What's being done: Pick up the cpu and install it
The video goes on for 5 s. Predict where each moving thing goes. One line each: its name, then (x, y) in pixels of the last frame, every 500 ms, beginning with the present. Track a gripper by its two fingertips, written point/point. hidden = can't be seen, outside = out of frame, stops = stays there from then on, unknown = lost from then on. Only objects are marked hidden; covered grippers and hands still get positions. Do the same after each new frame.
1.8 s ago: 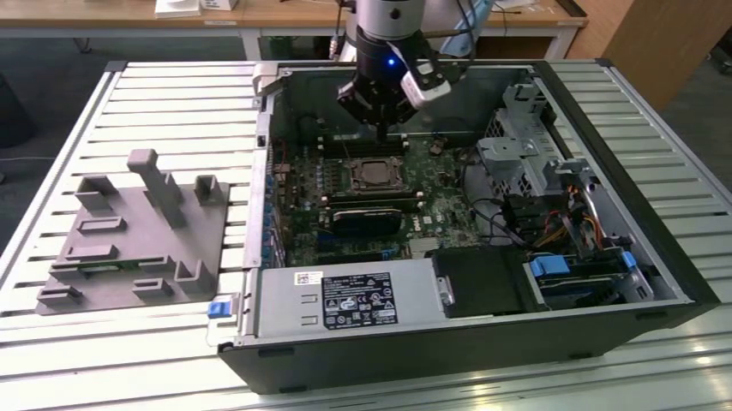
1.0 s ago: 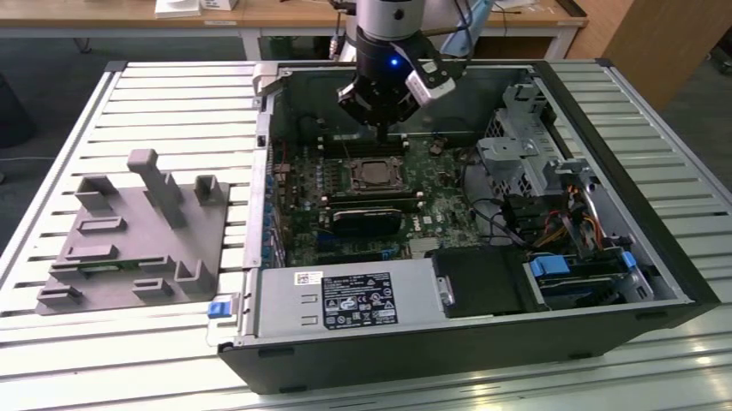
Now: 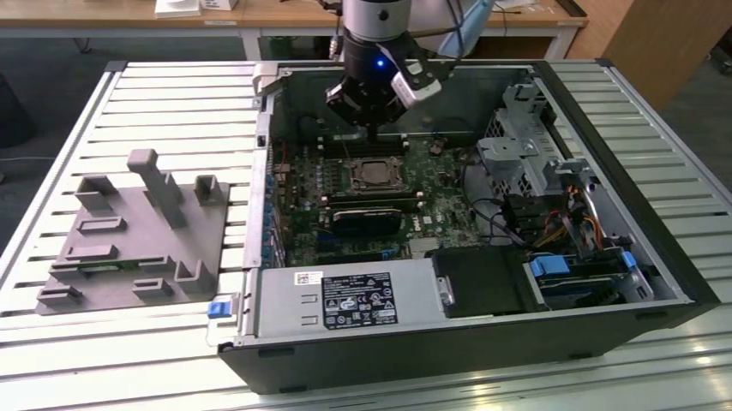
gripper: (371, 146)/(371, 146) (368, 146)/(368, 146) (364, 146)/(364, 146) (360, 147)/(360, 147) (357, 147)/(357, 147) (353, 147)/(353, 147) (351, 148)/(350, 148) (348, 148)/(347, 148) (343, 149)/(343, 149) (339, 149)/(339, 149) (336, 148)/(336, 148)

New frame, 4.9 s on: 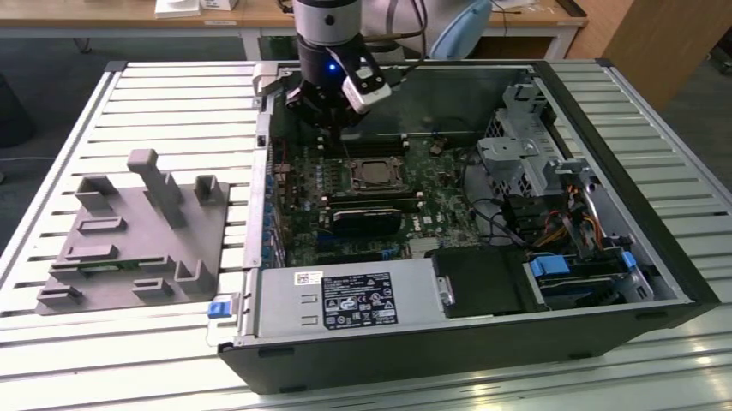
metal CPU socket lever: (347, 150) (347, 150) (347, 150) (347, 150) (347, 150) (349, 148) (354, 148) (367, 150) stops
gripper: (337, 148)/(336, 148) (334, 147)/(334, 147) (333, 145)/(333, 145) (333, 142)/(333, 142) (334, 141)/(334, 141) (341, 141)/(340, 141) (351, 140)/(350, 140) (362, 140)/(362, 140) stops

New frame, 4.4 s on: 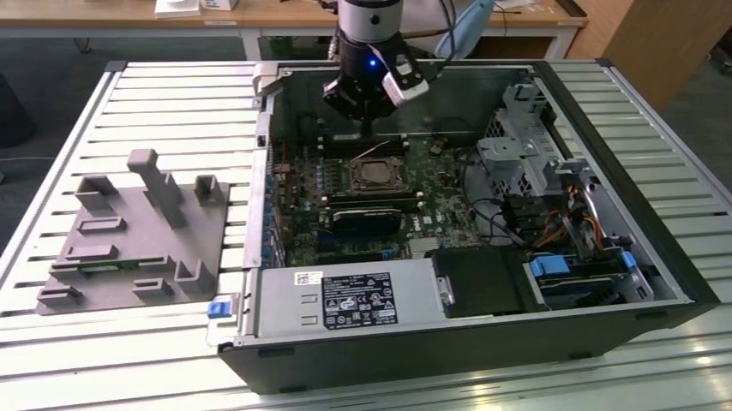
gripper: (366, 138)/(366, 138) (366, 142)/(365, 142) (368, 145)/(367, 145) (369, 146)/(369, 146) (370, 147)/(370, 147) (372, 147)/(372, 147) (374, 147)/(374, 147) (376, 148)/(376, 148) (379, 150)/(378, 150) stops

